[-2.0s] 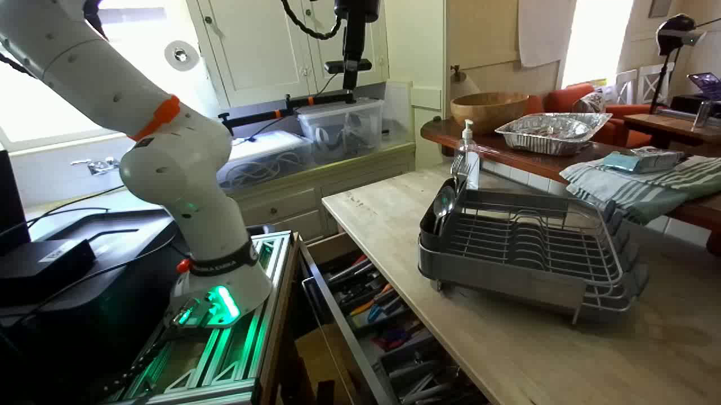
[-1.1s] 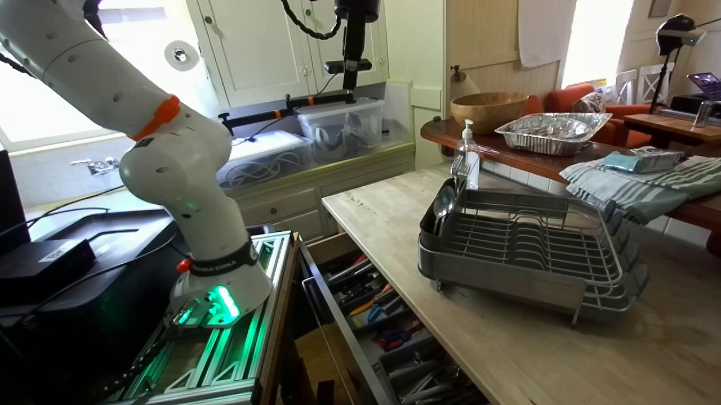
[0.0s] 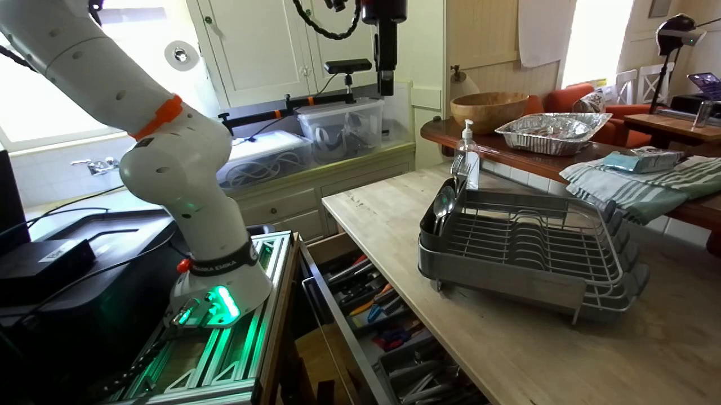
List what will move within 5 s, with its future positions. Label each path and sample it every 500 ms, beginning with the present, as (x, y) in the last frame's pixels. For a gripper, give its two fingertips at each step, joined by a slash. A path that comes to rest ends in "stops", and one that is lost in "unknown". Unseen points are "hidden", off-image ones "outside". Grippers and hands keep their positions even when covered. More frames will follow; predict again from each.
gripper: (387, 96)/(383, 94) (407, 111)/(401, 105) (412, 120)/(414, 111) (429, 153)/(435, 138) (439, 177)/(447, 160) (440, 193)/(450, 176) (440, 202)/(450, 185) (437, 206)/(448, 190) (438, 205)/(447, 189) (439, 205)/(444, 189) (438, 208)/(439, 195)

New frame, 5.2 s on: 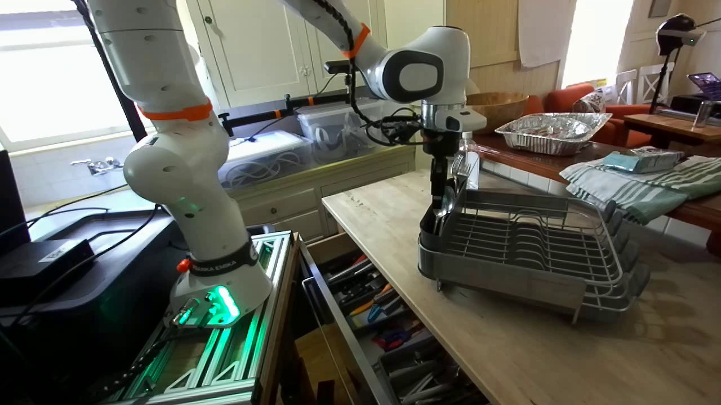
metal spoon: (437, 227) (436, 225) (439, 214) (442, 199) (444, 179) (442, 171) (440, 168) (439, 169) (441, 174) (444, 181) (447, 191)
gripper: (437, 209)/(438, 199) (436, 204)/(436, 202) (439, 196)/(439, 195) (443, 172)/(443, 172) (442, 151)/(442, 150) (438, 143)/(438, 143) (436, 139)/(435, 138) (436, 138)/(435, 138) (440, 144)/(439, 143) (443, 154)/(443, 153) (444, 168)/(444, 167)

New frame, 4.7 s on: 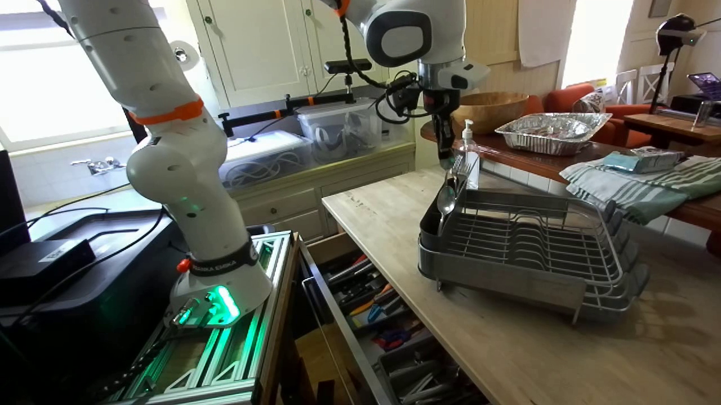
metal spoon: (446, 185) (448, 195) (449, 200) stops
metal spoon: (443, 217) (443, 217) (443, 217) (443, 217) (443, 217) (443, 217) (443, 217) (443, 217) (443, 212) (443, 201) (443, 187)
gripper: (443, 159)/(443, 158) (444, 170)/(444, 169) (446, 174)/(446, 172) (447, 178)/(444, 172) (453, 176)/(445, 159) (449, 180)/(441, 163) (445, 198)/(440, 183) (445, 203)/(443, 196) (448, 193)/(448, 192) (446, 176)/(446, 176) (447, 153)/(447, 152)

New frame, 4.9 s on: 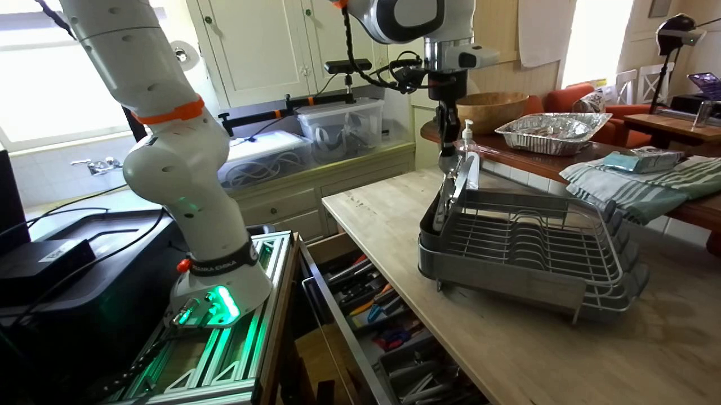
metal spoon: (443, 189) (444, 183) (445, 176) (446, 176) (446, 177) (447, 190) (446, 205) stops
gripper: (447, 158)/(447, 157) (445, 149)/(444, 148) (446, 144)/(446, 143) (451, 139)/(451, 138) (449, 147)/(448, 146) (448, 161)/(447, 160) (448, 170)/(446, 164) (451, 170)/(446, 157) (462, 157)/(458, 138) (466, 153)/(465, 135) (467, 159)/(467, 143)

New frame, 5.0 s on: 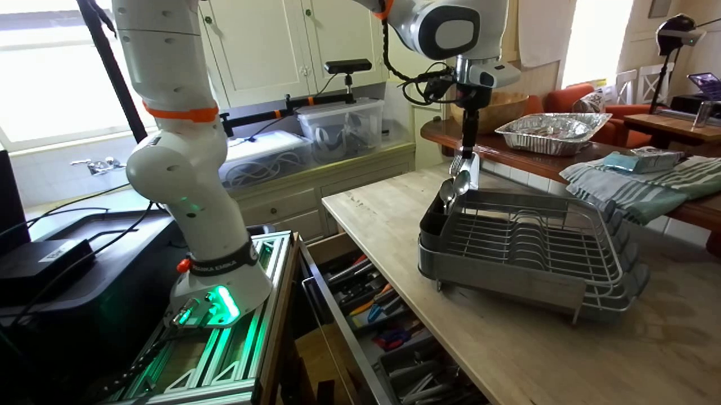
metal table knife: (457, 189) (457, 189) (458, 189) (458, 187) (457, 181) (456, 173) (454, 165) (453, 155) (454, 148) (456, 148) (457, 158)
gripper: (467, 159)/(467, 143) (469, 163)/(469, 148) (471, 165)/(471, 159) (473, 159)/(473, 156) (469, 146)/(469, 145) (465, 138)/(465, 137) (463, 129)/(463, 129) (462, 117)/(462, 116) (463, 109)/(463, 109) (465, 103)/(465, 103) (465, 101)/(465, 101)

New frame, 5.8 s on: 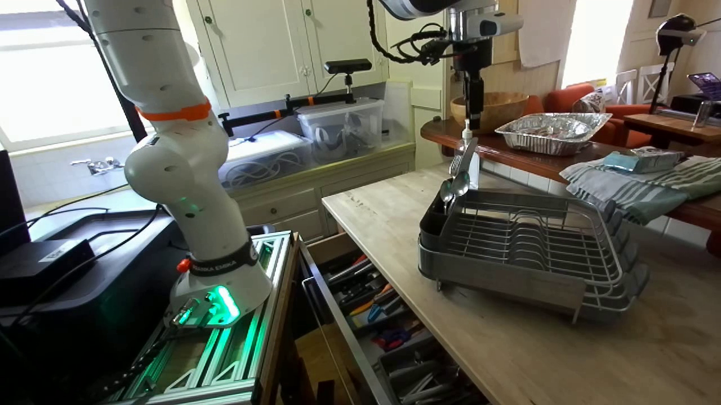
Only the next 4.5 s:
gripper: (475, 129)/(471, 119) (480, 148)/(475, 134) (474, 161)/(470, 148) (471, 160)/(470, 157) (471, 156)/(471, 155) (465, 141)/(464, 140) (468, 125)/(467, 124) (466, 124)/(465, 124) (472, 136)/(464, 131) (479, 144)/(459, 132)

